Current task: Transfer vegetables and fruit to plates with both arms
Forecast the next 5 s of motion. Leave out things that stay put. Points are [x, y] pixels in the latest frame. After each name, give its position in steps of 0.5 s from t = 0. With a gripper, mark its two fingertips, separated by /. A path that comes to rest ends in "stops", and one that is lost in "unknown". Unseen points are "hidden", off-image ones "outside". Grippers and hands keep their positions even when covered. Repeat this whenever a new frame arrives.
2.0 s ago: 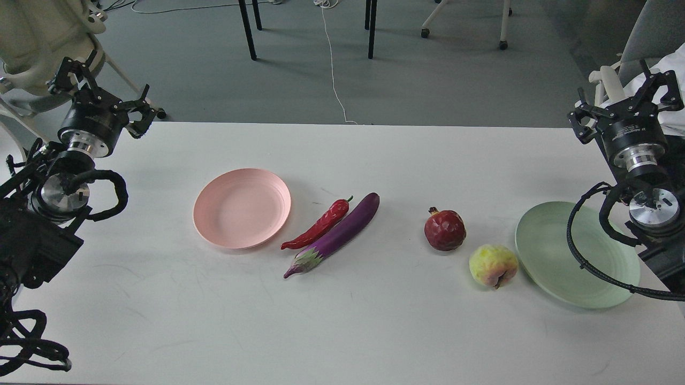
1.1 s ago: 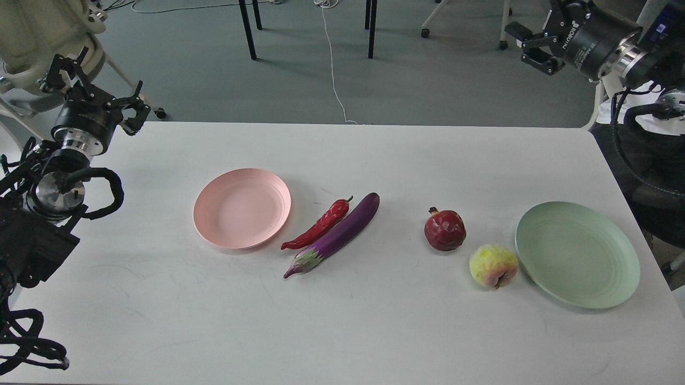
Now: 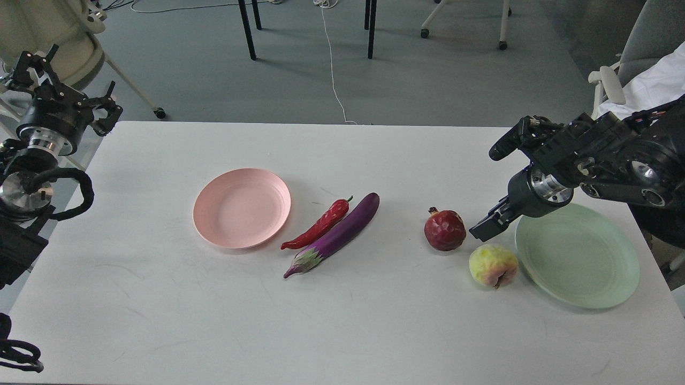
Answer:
yellow-green peach: [493, 265] [493, 265] [496, 262] [519, 246] [603, 259] [595, 262] [595, 246] [591, 253] [591, 260] [590, 256] [593, 261]
dark red pomegranate: [444, 230] [444, 230] [444, 230] [444, 230] [444, 230] [444, 230] [444, 230] [444, 232] [474, 226] [549, 201] [576, 219]
robot's left gripper: [57, 49]/[111, 81] [51, 50]/[105, 82] [50, 52]/[104, 83] [49, 52]/[103, 84] [57, 60]/[110, 91] [57, 63]/[110, 94] [52, 64]/[105, 95] [51, 64]/[104, 95] [51, 64]/[104, 95] [48, 64]/[101, 95] [54, 65]/[107, 95]
robot's right gripper: [474, 234]/[502, 208] [467, 257]/[491, 233] [480, 274]/[496, 256] [496, 229]/[510, 216] [583, 264]/[605, 249] [577, 264]/[608, 244] [490, 214]/[516, 190] [434, 229]/[457, 205] [438, 240]/[453, 226] [527, 191]/[546, 179] [561, 237]/[586, 224]

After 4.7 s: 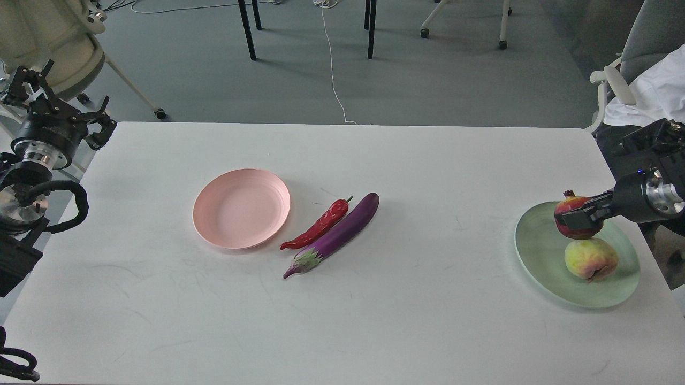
dark red pomegranate: [579, 216] [573, 221] [567, 225] [563, 229] stops
purple eggplant: [336, 234] [336, 234] [336, 234] [336, 234] [336, 234] [336, 234] [336, 234] [337, 235] [322, 227] [271, 202] [252, 213]
robot's left gripper: [53, 65]/[105, 96] [58, 65]/[110, 96] [56, 63]/[109, 94] [142, 45]/[170, 89] [288, 111]/[272, 139] [372, 186]/[340, 176] [357, 241]/[337, 216] [343, 246]/[333, 233] [348, 241]/[344, 237] [285, 193]/[280, 189] [252, 226]/[229, 207]
robot's right gripper: [561, 220]/[581, 209] [557, 237]/[590, 220] [527, 196]/[561, 183] [478, 92]/[502, 106] [548, 35]/[526, 80] [631, 96]/[580, 129] [656, 119]/[601, 146] [654, 118]/[598, 144] [658, 114]/[601, 141] [662, 116]/[605, 142] [653, 116]/[597, 141]

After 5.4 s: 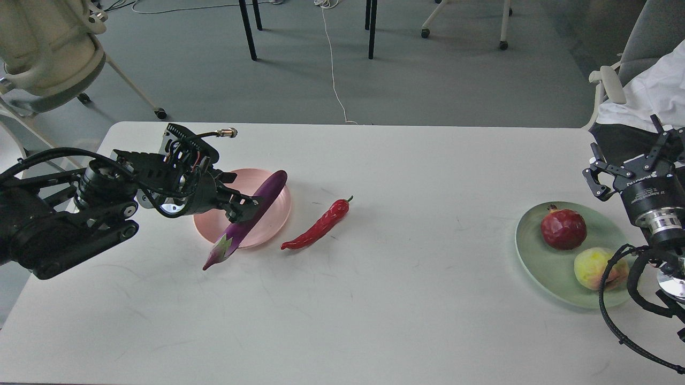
red chili pepper: [320, 225] [320, 225] [320, 225] [322, 226] [322, 211] [306, 186] [205, 189] [218, 200] [224, 206] stops
robot's left gripper: [265, 200]/[240, 179] [350, 221]/[329, 198] [339, 243]/[319, 221] [330, 236]/[321, 226] [325, 227]/[323, 225] [294, 177]/[291, 174] [212, 196]/[204, 190] [228, 212]/[210, 199] [247, 159]/[211, 148] [223, 55]/[209, 89] [156, 4]/[201, 45]
robot's right gripper: [652, 118]/[596, 143] [652, 119]/[596, 144] [640, 120]/[585, 144] [637, 120]/[583, 144] [636, 118]/[581, 142] [637, 120]/[583, 144] [627, 121]/[574, 145] [622, 127]/[570, 149] [626, 103]/[571, 127] [637, 93]/[581, 117] [611, 57]/[557, 89]

